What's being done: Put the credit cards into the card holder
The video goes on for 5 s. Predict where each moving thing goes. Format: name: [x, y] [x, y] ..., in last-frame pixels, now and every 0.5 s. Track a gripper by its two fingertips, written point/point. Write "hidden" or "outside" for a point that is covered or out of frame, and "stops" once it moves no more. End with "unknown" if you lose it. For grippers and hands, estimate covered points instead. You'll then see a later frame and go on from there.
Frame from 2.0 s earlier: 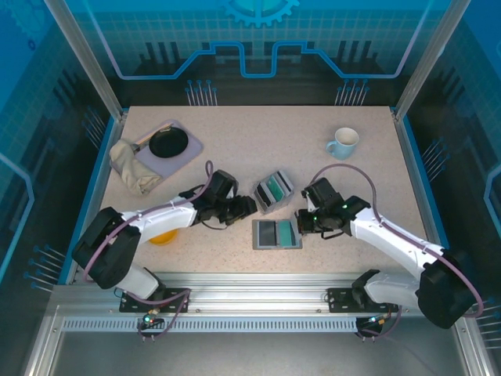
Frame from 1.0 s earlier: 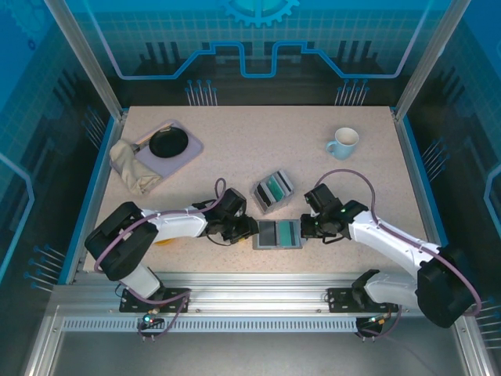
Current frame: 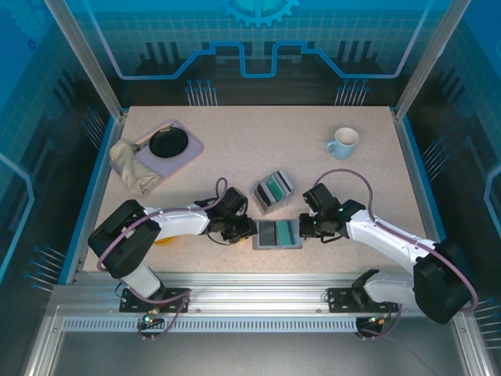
robot's left gripper: [248, 237]/[255, 234] [248, 238]/[254, 235] [248, 238]/[254, 235] [248, 238]/[254, 235] [248, 238]/[254, 235] [248, 237]/[253, 235] [249, 237]/[253, 236] [252, 236]/[254, 235] [255, 235]/[256, 235] stops
robot's right gripper: [304, 229]/[304, 229] [305, 227]/[305, 227] [305, 230]/[305, 230] [301, 229]/[301, 229] [294, 226]/[294, 226] [291, 231]/[291, 231] [286, 230]/[286, 230] [282, 233]/[282, 233] [280, 235]/[280, 235] [277, 236]/[278, 237] [278, 238]/[284, 241]

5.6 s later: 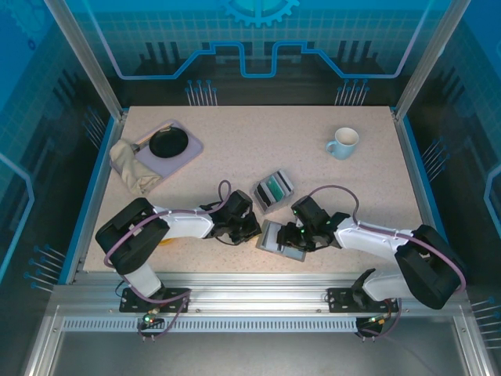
robot's left gripper: [259, 234]/[259, 234] [259, 234]/[259, 234] [258, 234]/[260, 233] [255, 236]/[266, 231] [257, 236]/[263, 233] [266, 230]/[270, 228] [282, 232]/[286, 230] [286, 236]/[292, 234] [286, 238]/[291, 236] [277, 234]/[286, 232] [268, 239]/[278, 237]
robot's right gripper: [280, 241]/[289, 244] [279, 244]/[282, 245] [288, 230]/[305, 233] [299, 244]/[316, 246] [300, 244]/[308, 245] [296, 241]/[303, 242] [300, 239]/[312, 241] [311, 240]/[319, 242] [313, 243]/[316, 244] [312, 238]/[312, 239] [308, 233]/[308, 233]

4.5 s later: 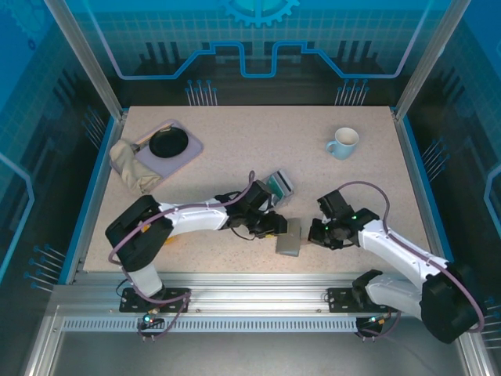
robot's left gripper: [278, 234]/[286, 233] [268, 238]/[278, 237] [270, 239]/[282, 237] [271, 239]/[284, 237] [273, 239]/[283, 238] [273, 239]/[284, 239] [273, 239]/[284, 239] [273, 239]/[284, 239] [258, 229]/[277, 230] [175, 175]/[203, 171] [157, 182]/[184, 179]
robot's right gripper: [312, 239]/[312, 239] [308, 233]/[308, 233] [306, 232]/[306, 232] [303, 232]/[303, 232] [305, 229]/[305, 229] [296, 232]/[296, 232] [294, 233]/[294, 233] [293, 233]/[293, 233] [293, 205]/[315, 208] [336, 188]/[364, 187] [327, 177]/[353, 174]

